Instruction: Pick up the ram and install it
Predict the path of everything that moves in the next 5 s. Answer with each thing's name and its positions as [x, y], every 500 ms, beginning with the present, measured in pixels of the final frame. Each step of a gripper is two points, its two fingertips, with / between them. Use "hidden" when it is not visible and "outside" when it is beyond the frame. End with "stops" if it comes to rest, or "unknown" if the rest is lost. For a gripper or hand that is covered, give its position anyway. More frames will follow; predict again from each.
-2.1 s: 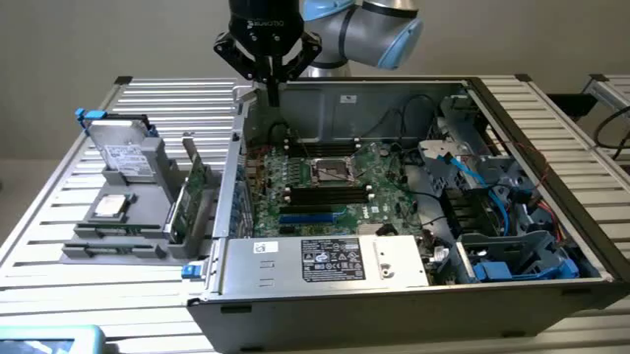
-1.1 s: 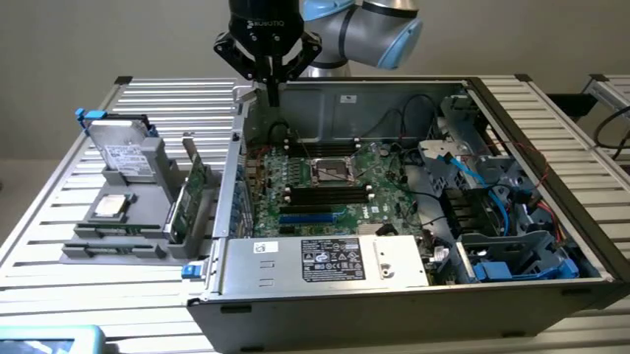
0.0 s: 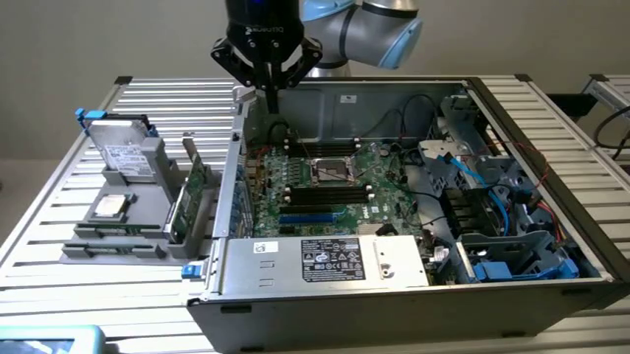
gripper: [273, 110]/[273, 110] [270, 113]/[270, 113] [259, 116]/[259, 116] [246, 118]/[245, 118] [232, 120]/[231, 120] [213, 124]/[213, 124] [200, 129]/[199, 129] [187, 135]/[187, 135] [174, 141]/[174, 141] [161, 147]/[161, 147] [151, 154]/[150, 154]

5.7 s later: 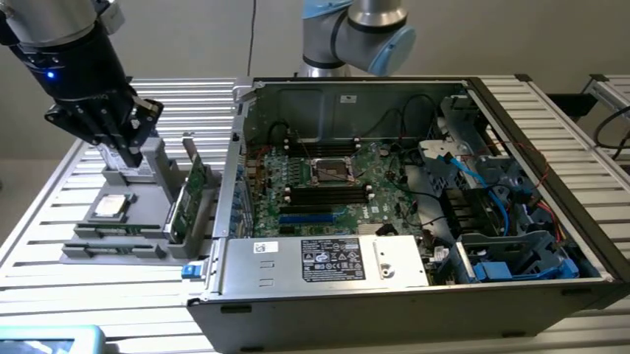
gripper: [136, 163]/[135, 163] [123, 170]/[123, 170] [113, 175]/[113, 175] [105, 180]/[105, 180] [101, 184]/[101, 184] stops

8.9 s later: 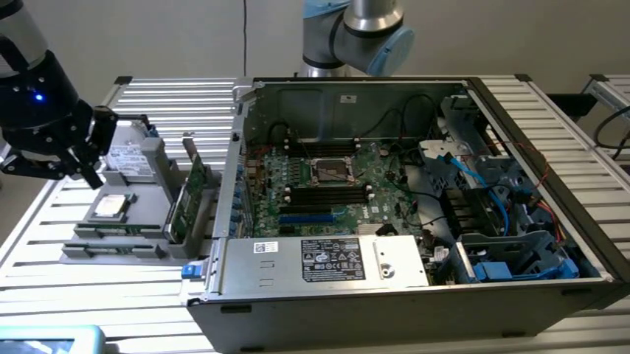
gripper: [95, 185]/[95, 185] [95, 185]/[94, 185] [94, 185]/[94, 186] [94, 186]/[94, 186] [94, 186]/[93, 187] [93, 187]/[93, 187] [93, 187]/[93, 187] [93, 187]/[92, 188] [93, 187]/[92, 188] [95, 184]/[90, 192] [99, 183]/[89, 198]

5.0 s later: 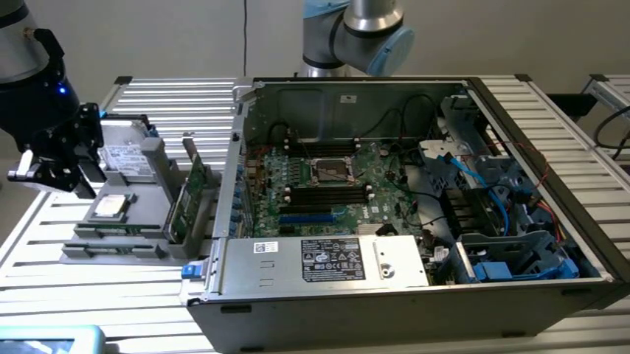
gripper: [99, 183]/[89, 198] [98, 194]/[89, 210] [99, 202]/[90, 219] [102, 207]/[94, 223] [104, 211]/[97, 227] [107, 215]/[100, 230] [110, 218]/[103, 234] [113, 221]/[106, 237] [115, 224]/[109, 240] [117, 228]/[111, 243] [119, 232]/[113, 247]

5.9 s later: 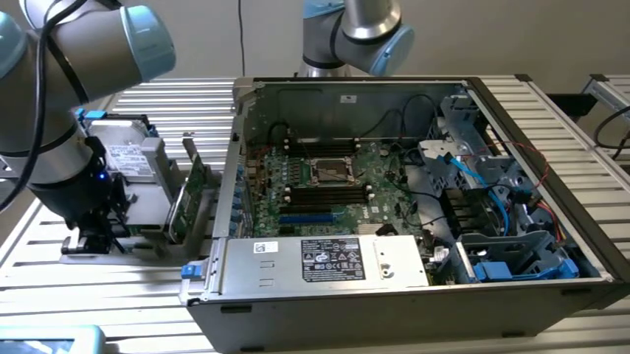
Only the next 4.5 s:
green RAM stick: [111, 250] [111, 250] [111, 250] [111, 249] [109, 246] [105, 240] [100, 232] [96, 223] [91, 213] [89, 207]
gripper: [123, 238]/[117, 253] [124, 240]/[118, 255] [124, 240]/[119, 256] [125, 241]/[119, 255] [121, 245]/[120, 247] [115, 238]/[114, 240] [109, 230]/[108, 232] [102, 221]/[101, 223] [97, 211]/[96, 213] [102, 200]/[101, 202]

